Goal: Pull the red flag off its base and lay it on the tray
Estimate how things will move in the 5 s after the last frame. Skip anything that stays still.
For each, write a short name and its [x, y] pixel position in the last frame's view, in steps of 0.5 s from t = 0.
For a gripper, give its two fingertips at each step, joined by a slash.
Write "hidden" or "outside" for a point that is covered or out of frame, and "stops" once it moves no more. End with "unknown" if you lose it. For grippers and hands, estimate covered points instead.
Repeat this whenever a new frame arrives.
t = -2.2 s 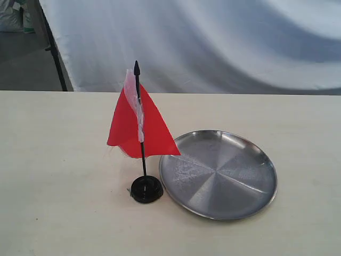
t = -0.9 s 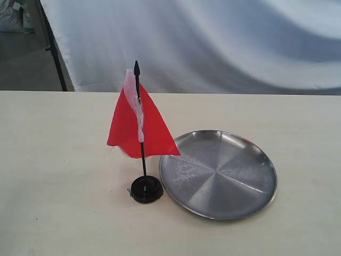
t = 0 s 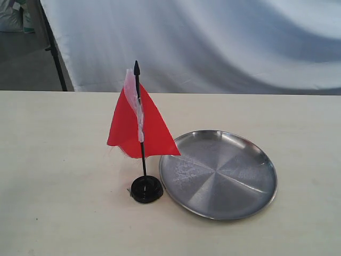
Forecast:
red flag on black pole: [141, 125] [141, 125] [141, 125] [141, 125] [141, 125] [143, 125] [150, 126] [152, 132] [143, 128] stops
robot's left gripper: outside outside outside outside [124, 146]/[124, 146] [127, 157]/[127, 157] [120, 152]/[145, 155] [118, 162]/[140, 164] [108, 180]/[131, 185] [119, 170]/[141, 174] [126, 159]/[148, 162]

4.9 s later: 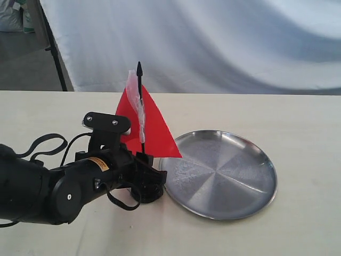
red flag on black pole: [143, 126] [140, 122] [132, 104] [128, 84] [178, 125] [186, 147] [192, 164] stops
robot's left gripper: [125, 160]/[147, 163] [132, 154]/[139, 155] [137, 135]/[139, 135] [158, 102]/[160, 102] [223, 131]/[225, 130] [237, 155]/[238, 154] [232, 173]/[259, 150] [267, 175]/[289, 152] [293, 171]/[299, 170] [225, 127]/[225, 127] [88, 130]/[88, 130]

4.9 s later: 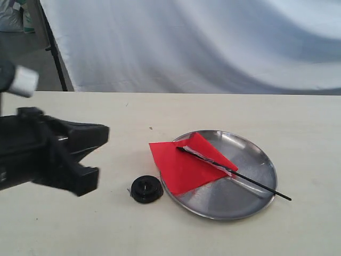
robot's left gripper: [113, 127]/[113, 127] [23, 185]/[23, 185] [26, 218]/[26, 218] [32, 242]/[32, 242] [34, 243]/[34, 243] [29, 234]/[29, 234] [28, 234]/[28, 234] [16, 236]/[16, 236] outside outside outside

